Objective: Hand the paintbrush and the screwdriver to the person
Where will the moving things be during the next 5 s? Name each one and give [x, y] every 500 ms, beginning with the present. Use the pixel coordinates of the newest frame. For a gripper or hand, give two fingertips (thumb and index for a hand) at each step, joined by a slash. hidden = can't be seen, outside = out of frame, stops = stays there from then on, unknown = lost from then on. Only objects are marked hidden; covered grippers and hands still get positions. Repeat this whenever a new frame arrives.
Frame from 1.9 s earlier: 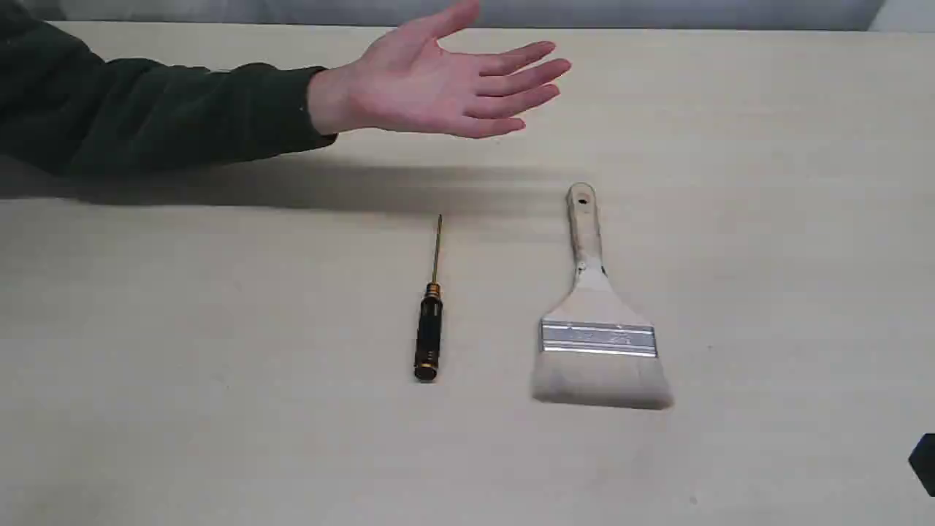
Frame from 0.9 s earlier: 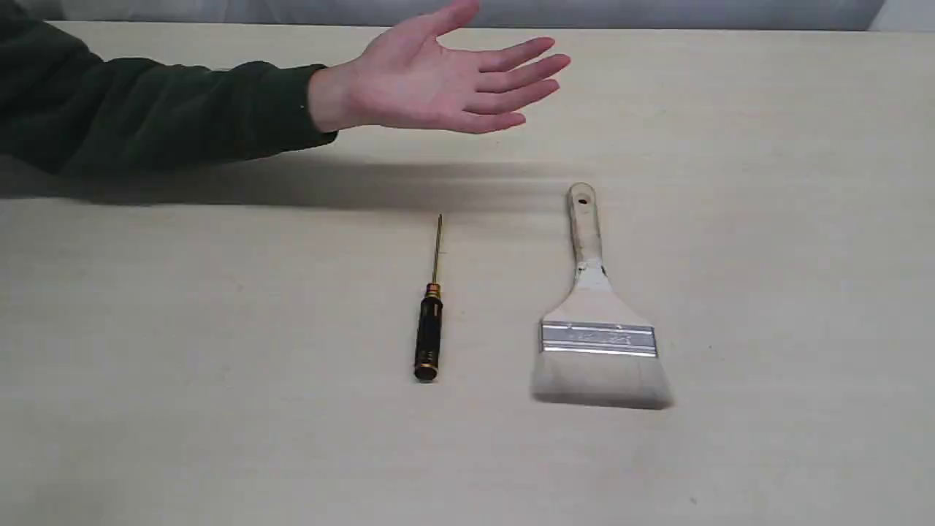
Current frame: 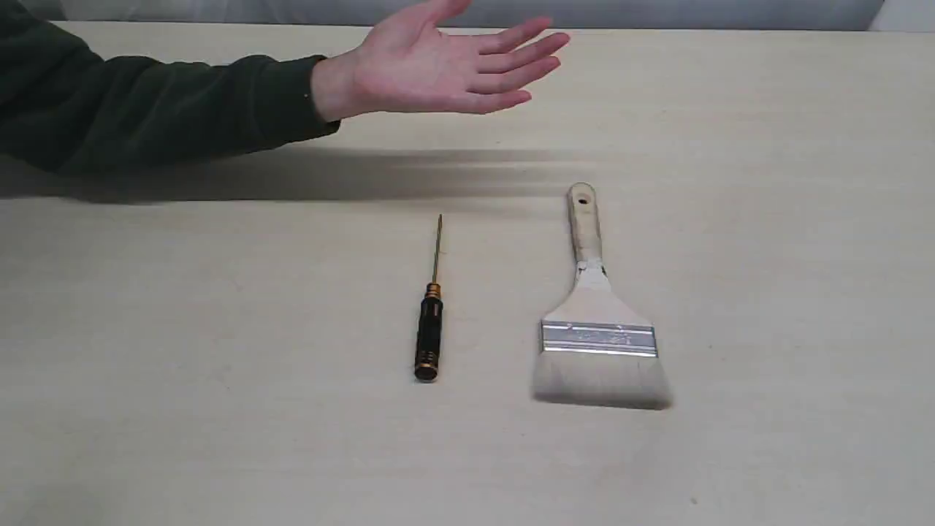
wide paintbrush with wooden handle: [596, 310] [596, 310] [596, 310] [596, 310] [596, 310] [596, 310] [596, 310] [599, 310] [611, 312] [617, 316] [646, 280]
person's hand: [469, 0]/[549, 22] [466, 0]/[546, 16] [463, 0]/[545, 11] [460, 0]/[544, 4] [453, 0]/[539, 0] [454, 0]/[539, 0] [457, 0]/[541, 2] [459, 0]/[543, 4] [462, 0]/[542, 8] stops
robot's right gripper: outside outside outside outside [619, 79]/[624, 78] [562, 175]/[603, 172] [564, 245]/[624, 244] [552, 260]/[612, 262] [578, 275]/[614, 274] [586, 281]/[618, 279] [613, 234]/[646, 231]

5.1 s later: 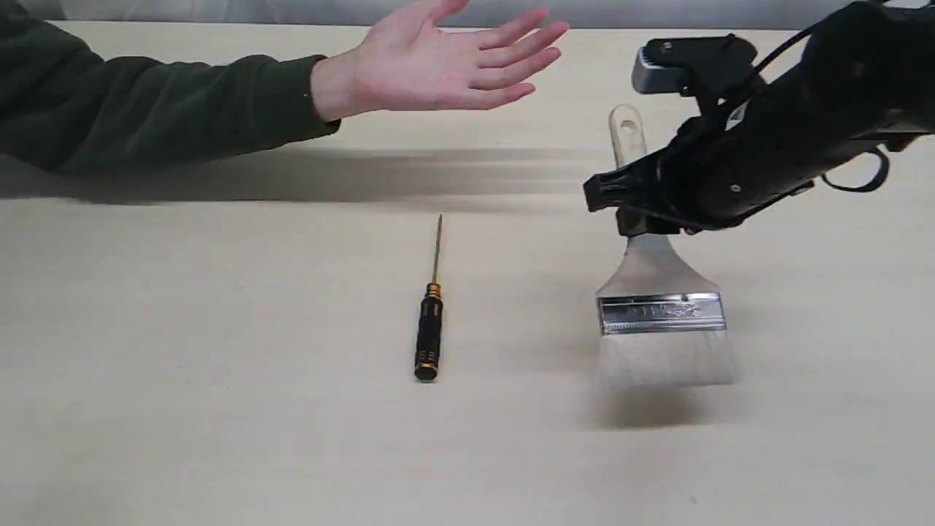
wide paintbrush with wooden handle: [653, 270] [623, 144] [535, 36] [493, 37] [485, 49] [481, 46] [449, 32] [381, 10] [137, 42] hidden hidden
robot's right gripper: [622, 217]/[657, 214] [623, 69]/[661, 70] outside outside [449, 7]/[487, 7] outside outside [588, 63]/[662, 61] [599, 237]/[653, 230] [590, 216]/[618, 212] [500, 214]/[549, 211]

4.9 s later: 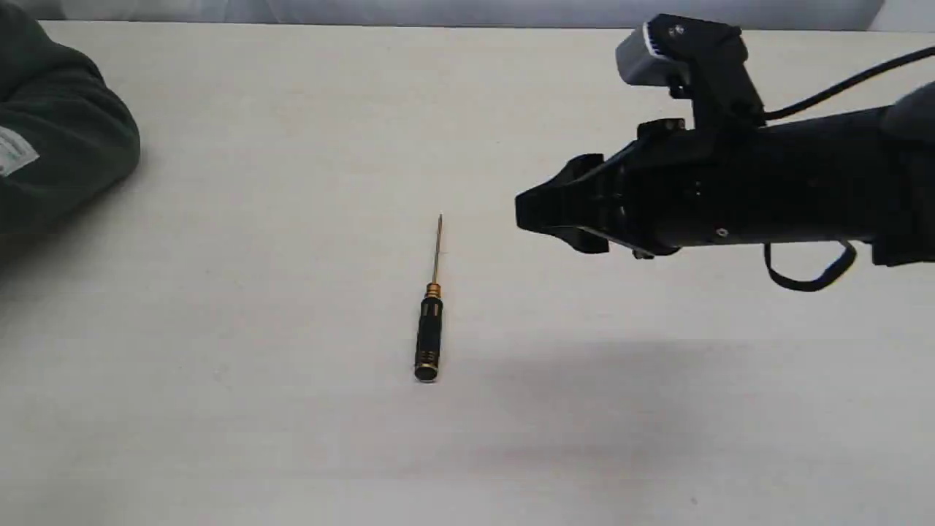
black and gold screwdriver: [431, 307] [431, 307] [431, 307] [431, 307] [431, 307] [431, 307] [430, 305] [456, 314] [471, 279] [486, 244] [454, 96]
person's hand: outside outside outside outside outside [450, 0]/[532, 15] [453, 0]/[538, 18] [457, 0]/[539, 22] [460, 2]/[541, 28] [462, 4]/[542, 34] [470, 15]/[545, 48]
robot's right gripper: [512, 211]/[561, 207] [461, 244]/[507, 241] [402, 297]/[453, 284] [406, 322]/[456, 309] [417, 326]/[468, 313] [409, 329]/[459, 315] [420, 329]/[446, 321] [452, 336]/[472, 326] [487, 317]/[509, 306] [479, 270]/[503, 258] [444, 133]/[470, 123]

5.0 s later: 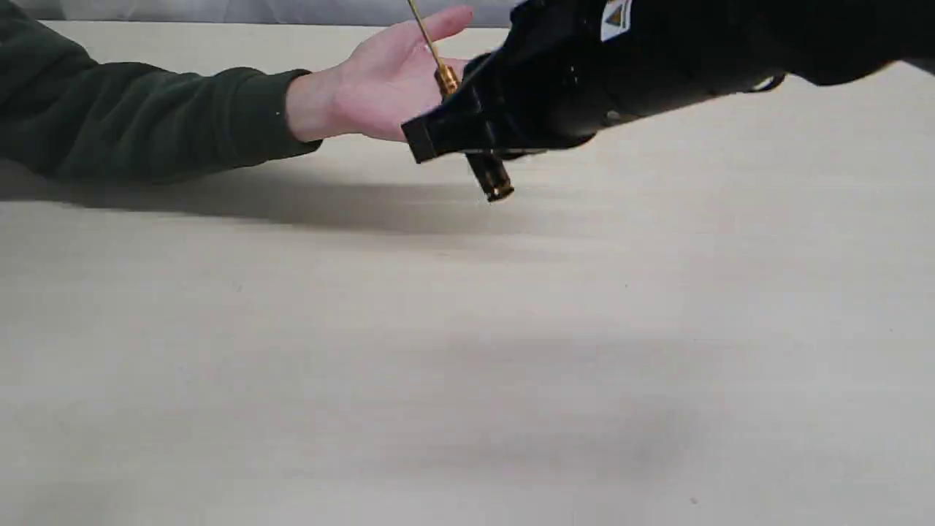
black and gold screwdriver: [454, 96] [437, 23] [458, 38] [471, 45] [465, 40] [420, 31] [367, 22] hidden hidden hidden hidden
person's hand: [470, 15]/[545, 48] [460, 18]/[542, 54] [461, 10]/[545, 50] [460, 5]/[546, 46] [461, 4]/[530, 37] [441, 2]/[449, 18] [402, 0]/[365, 4] outside outside outside outside
robot's right gripper: [444, 133]/[470, 123] [417, 28]/[443, 19] [468, 58]/[491, 50] [469, 69]/[495, 62] outside [572, 4]/[590, 1] [708, 86]/[716, 85] [825, 206]/[832, 204] [839, 271]/[844, 269] [928, 269]/outside [904, 287]/[911, 283]

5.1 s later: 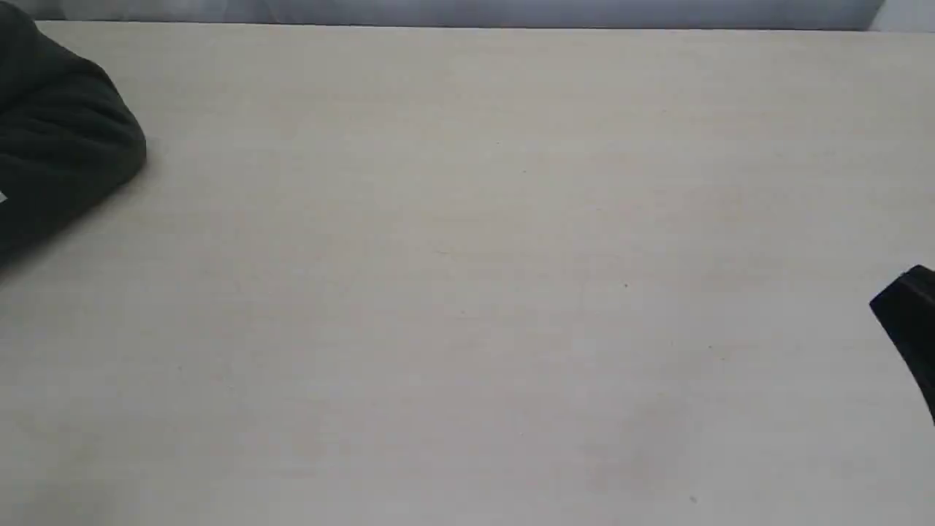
robot's right gripper: [899, 291]/[905, 287] [894, 295]/[900, 292] [892, 299]/[898, 295] outside outside outside outside outside stops

